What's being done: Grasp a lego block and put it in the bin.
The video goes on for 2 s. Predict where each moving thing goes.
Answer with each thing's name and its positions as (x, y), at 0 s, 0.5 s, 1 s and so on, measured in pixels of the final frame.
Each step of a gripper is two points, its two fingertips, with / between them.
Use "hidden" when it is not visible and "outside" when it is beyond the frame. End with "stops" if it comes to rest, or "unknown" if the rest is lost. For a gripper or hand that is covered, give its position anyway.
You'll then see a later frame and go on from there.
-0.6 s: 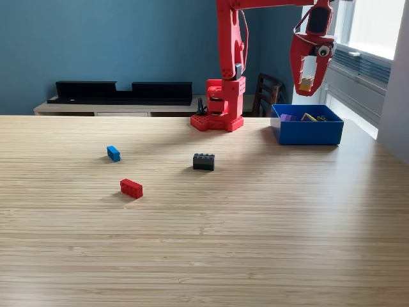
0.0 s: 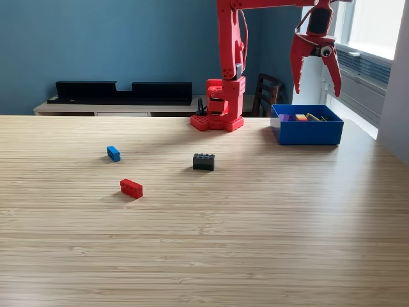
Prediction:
gripper: (301, 94)/(330, 100) (290, 101)/(290, 101) (235, 109)/(235, 109) (231, 109)/(231, 109) (231, 108)/(231, 108)

